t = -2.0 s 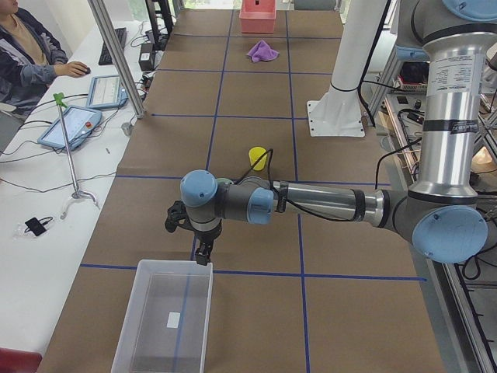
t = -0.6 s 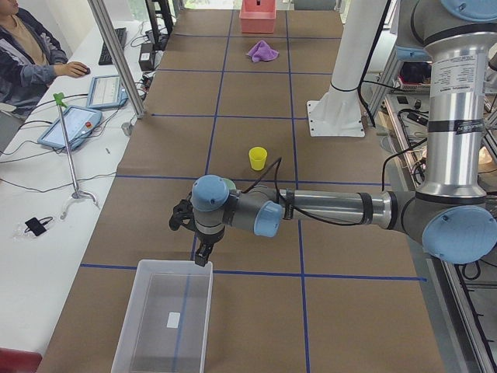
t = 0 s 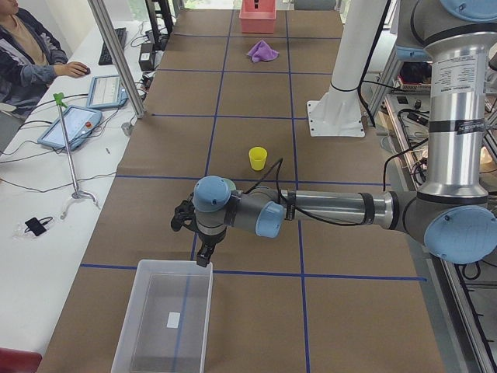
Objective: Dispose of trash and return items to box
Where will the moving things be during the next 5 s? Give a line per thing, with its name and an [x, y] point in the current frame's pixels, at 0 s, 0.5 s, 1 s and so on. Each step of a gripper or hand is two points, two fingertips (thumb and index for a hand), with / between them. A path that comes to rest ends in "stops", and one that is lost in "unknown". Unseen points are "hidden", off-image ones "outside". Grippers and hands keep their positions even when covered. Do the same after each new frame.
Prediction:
purple cloth: [262, 51] [262, 51] [262, 51] [262, 51] [262, 51] [262, 47] [257, 23] [259, 11] [264, 4] [264, 9] [263, 13]
human hand on the left: [81, 66]/[90, 71] [81, 66]/[90, 71] [81, 66]/[90, 71] [80, 66]/[90, 70] [67, 51]/[74, 53] [25, 9]/[29, 3] [18, 7]/[23, 1] [16, 7]/[21, 1] [16, 8]/[19, 1] [44, 35]/[49, 30] [73, 62]/[79, 59]
robot's left gripper: [206, 262]/[217, 237] [206, 258]/[217, 234] [206, 259]/[217, 234] [206, 259]/[216, 234] [205, 259]/[216, 233] [205, 258]/[215, 232] [205, 257]/[215, 231] [205, 245]/[212, 220] [215, 214]/[217, 193] [218, 207]/[219, 188] [216, 211]/[217, 193]
robot's right gripper: [256, 11]/[256, 5] [255, 19]/[254, 13] [252, 35]/[253, 29] [257, 45]/[258, 38] [261, 51]/[261, 46] [261, 46]/[261, 45] [257, 16]/[257, 16] outside outside outside outside

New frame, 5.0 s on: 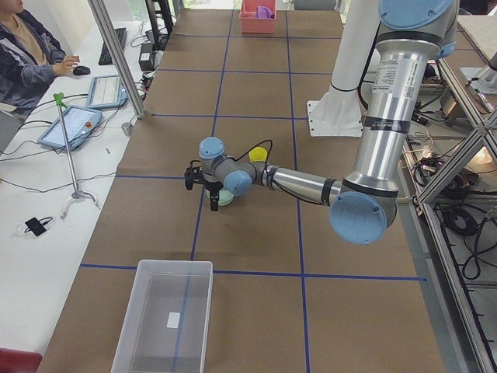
pale green bowl: [222, 192] hidden hidden hidden hidden hidden hidden hidden [187, 295] stops
human hand on the left: [73, 62]/[79, 59] [76, 64]/[84, 64] [80, 66]/[89, 69] stops
robot's left gripper: [216, 211]/[217, 193] [223, 208]/[224, 195] [218, 194]/[219, 194] [187, 224]/[187, 223] [174, 279]/[174, 278] [184, 307]/[184, 306] [187, 307]/[187, 306] [171, 303]/[173, 283] [181, 245]/[182, 222] [235, 183]/[234, 165] [257, 168]/[256, 154]

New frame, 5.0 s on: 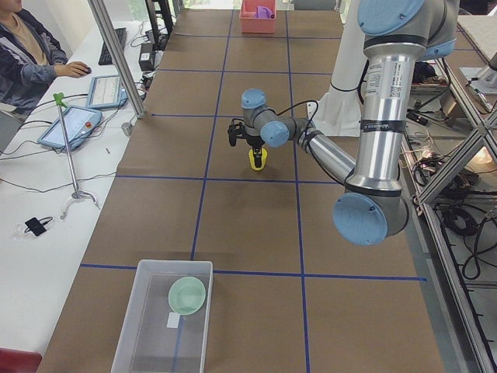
yellow cup: [258, 159] [258, 159] [258, 159] [254, 163] [226, 197] [199, 231] [177, 273] [171, 327] [181, 333] [184, 337] [182, 338]
robot's left gripper: [257, 168]/[256, 154] [258, 167]/[258, 154] [257, 169]/[256, 157] [258, 164]/[257, 160] [244, 158]/[244, 157] [205, 217]/[205, 216] [162, 291]/[162, 290] [165, 340]/[166, 339] [178, 345]/[179, 344] [185, 349]/[185, 348] [180, 350]/[183, 339]
robot's right gripper: outside outside [266, 0]/outside [266, 0]/outside outside outside [254, 3]/outside [253, 8]/[252, 2] stops

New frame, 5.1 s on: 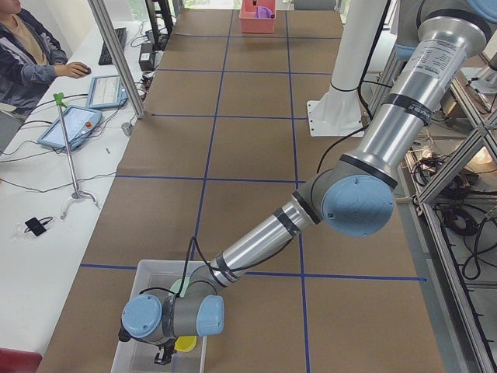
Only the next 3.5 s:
robot's left gripper: [175, 350]/[181, 331] [149, 327]/[159, 294] [171, 263]/[180, 236] [208, 226]/[214, 201] [221, 233]/[227, 209] [225, 246]/[231, 221] [224, 244]/[229, 219] [219, 237]/[225, 213]

